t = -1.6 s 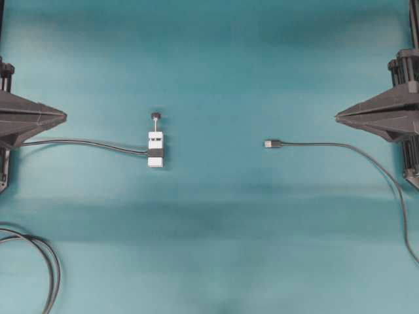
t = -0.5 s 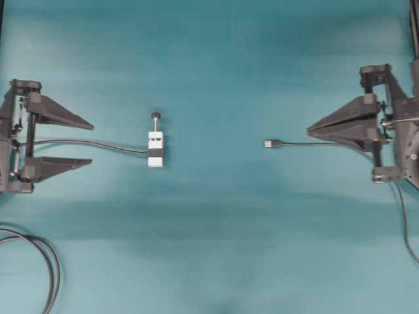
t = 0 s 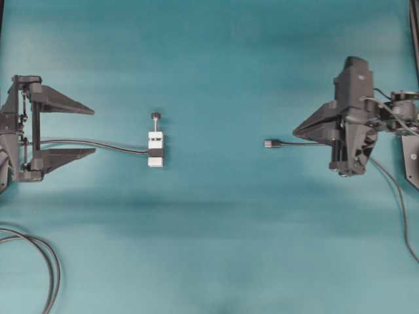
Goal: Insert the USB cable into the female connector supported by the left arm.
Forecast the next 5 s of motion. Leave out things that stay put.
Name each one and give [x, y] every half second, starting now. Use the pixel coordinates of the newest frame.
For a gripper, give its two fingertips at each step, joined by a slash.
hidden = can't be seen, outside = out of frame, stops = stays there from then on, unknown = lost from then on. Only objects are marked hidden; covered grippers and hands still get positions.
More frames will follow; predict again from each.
robot's left gripper: [92, 108]/[94, 153] [91, 115]/[92, 159] [94, 114]/[95, 158] [94, 114]/[95, 158] [94, 114]/[95, 158] [94, 114]/[95, 158] [93, 115]/[94, 159] [94, 115]/[95, 158] [95, 114]/[96, 158] [96, 116]/[96, 160] [94, 121]/[94, 164]
robot's right gripper: [295, 136]/[295, 133] [290, 157]/[293, 128] [277, 158]/[279, 132] [277, 160]/[279, 134] [277, 155]/[280, 129] [271, 154]/[274, 131] [283, 159]/[283, 139] [280, 159]/[280, 139] [277, 159]/[277, 139] [277, 158]/[277, 141] [275, 158]/[275, 147]

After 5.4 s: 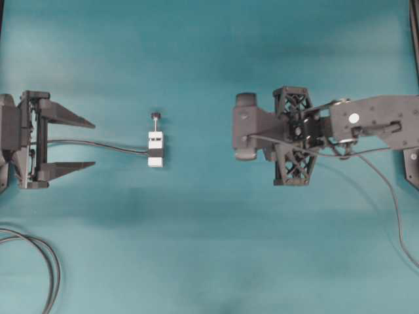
black USB cable with male plug: [356, 155] [328, 171] [311, 179] [304, 179] [301, 176] [298, 174] [297, 174] [295, 176] [303, 177] stops
robot's left gripper: [93, 122]/[92, 165] [95, 126]/[94, 169] [109, 129]/[108, 170] [123, 133]/[122, 172] [136, 128]/[136, 167] [140, 130]/[141, 168] [145, 130]/[145, 167] [144, 129]/[145, 166] [129, 125]/[131, 163] [130, 119]/[133, 158] [144, 127]/[146, 165]
robot's right gripper: [262, 154]/[262, 142] [228, 158]/[229, 147] [197, 160]/[198, 149] [188, 161]/[189, 150] [185, 158]/[185, 147] [177, 153]/[177, 142] [173, 153]/[173, 142] [170, 161]/[170, 150] [195, 164]/[194, 153] [187, 159]/[187, 148] [179, 157]/[178, 146]

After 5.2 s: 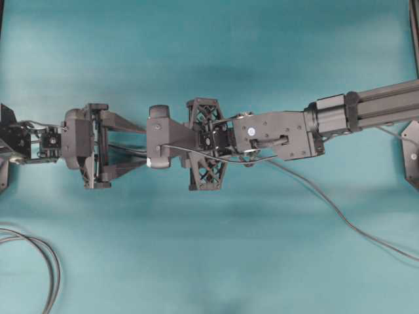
white clamp with female USB connector: [155, 147] hidden hidden [160, 147] [160, 147] [160, 147] [160, 147] [160, 148] stops
robot's left gripper: [144, 128]/[146, 165] [148, 129]/[150, 166] [149, 130]/[150, 167] [150, 130]/[151, 168] [150, 130]/[151, 168] [150, 130]/[151, 168] [151, 131]/[152, 168] [152, 133]/[153, 170] stops
robot's right gripper: [179, 157]/[178, 146] [176, 159]/[175, 148] [177, 158]/[177, 147] [177, 156]/[177, 145] [174, 163]/[174, 152] [172, 162]/[171, 151] [172, 163]/[171, 152] [166, 163]/[166, 152] [164, 163]/[162, 152] [163, 163]/[162, 152] [167, 164]/[166, 152]

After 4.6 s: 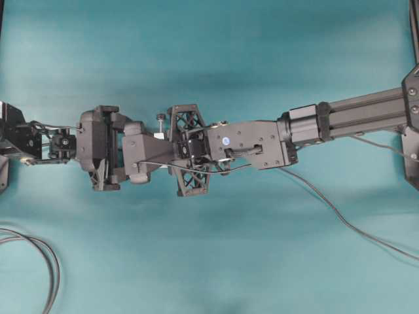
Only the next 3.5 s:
robot's left gripper: [154, 133]/[154, 170] [155, 133]/[156, 171] [156, 138]/[155, 177] [132, 134]/[132, 174] [96, 122]/[96, 166] [69, 122]/[67, 167] [67, 116]/[66, 162] [66, 115]/[65, 162]
robot's right gripper: [163, 163]/[162, 152] [169, 164]/[167, 153] [172, 170]/[170, 148] [192, 167]/[192, 131] [232, 164]/[235, 127] [277, 161]/[274, 122] [315, 153]/[312, 111] [342, 155]/[339, 113]

